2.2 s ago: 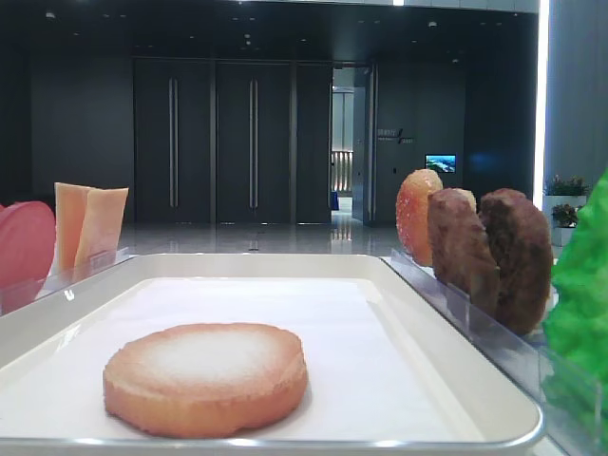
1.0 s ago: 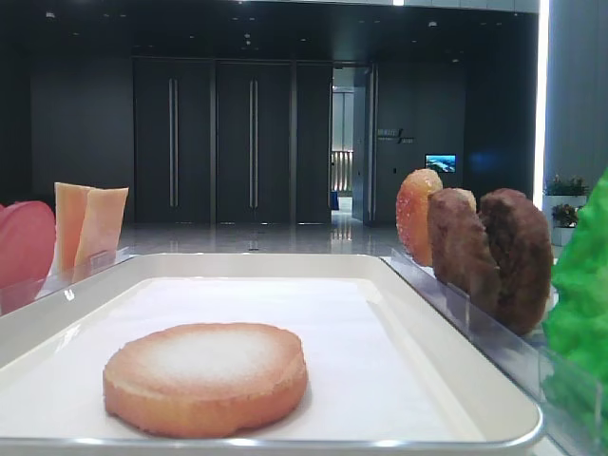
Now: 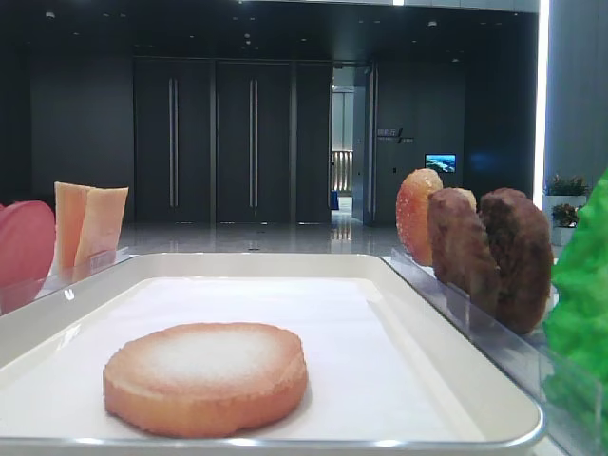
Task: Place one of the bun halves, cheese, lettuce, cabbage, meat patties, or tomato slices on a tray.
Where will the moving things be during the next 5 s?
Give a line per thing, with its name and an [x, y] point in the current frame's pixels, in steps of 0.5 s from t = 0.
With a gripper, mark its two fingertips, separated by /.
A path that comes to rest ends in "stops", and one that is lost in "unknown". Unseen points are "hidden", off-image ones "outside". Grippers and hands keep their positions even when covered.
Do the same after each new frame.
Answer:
green lettuce leaf: [604, 283] [604, 283] [604, 283] [604, 283] [604, 283] [605, 278] [601, 260] [574, 191] [494, 122] [350, 100] [207, 77]
black robot gripper: outside outside [595, 82]/[606, 85] [564, 77]/[606, 83] [561, 117]/[606, 122] [592, 157]/[606, 161] [606, 152]/[606, 158] [582, 75]/[591, 86] [506, 7]/[524, 23] [382, 4]/[396, 19] [259, 1]/[269, 16]

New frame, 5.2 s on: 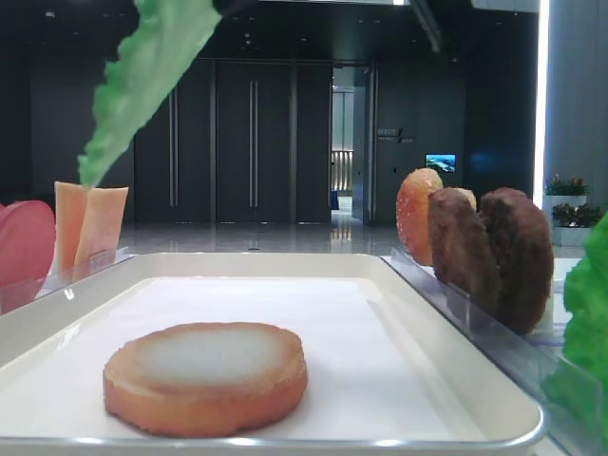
green lettuce leaf: [149, 68] [146, 174] [173, 242] [147, 220] [142, 278] [157, 293] [170, 312] [178, 326] [192, 342] [199, 351] [199, 351]
black robot gripper: [209, 0]/[218, 15] [197, 88]/[202, 114] [216, 151]/[227, 178] [214, 129]/[212, 163] [208, 175]/[206, 212] [217, 199]/[226, 228] [224, 214]/[246, 247] [216, 202]/[274, 265] [244, 165]/[323, 236] [314, 120]/[392, 173] [416, 43]/[502, 74]

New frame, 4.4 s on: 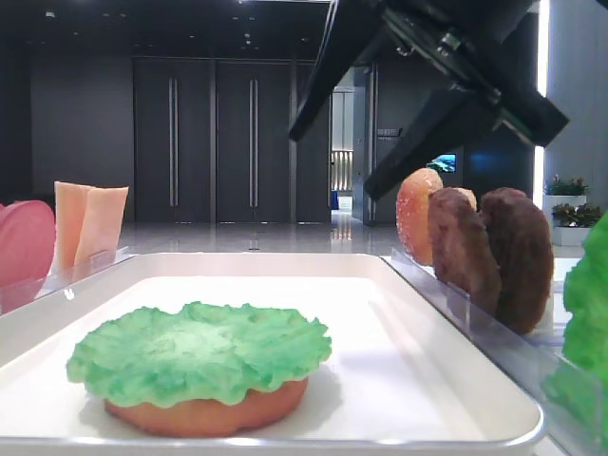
black robot gripper: [294, 136]/[371, 193] [396, 58]/[480, 94] [485, 0]/[553, 27] outside outside outside outside outside outside outside outside

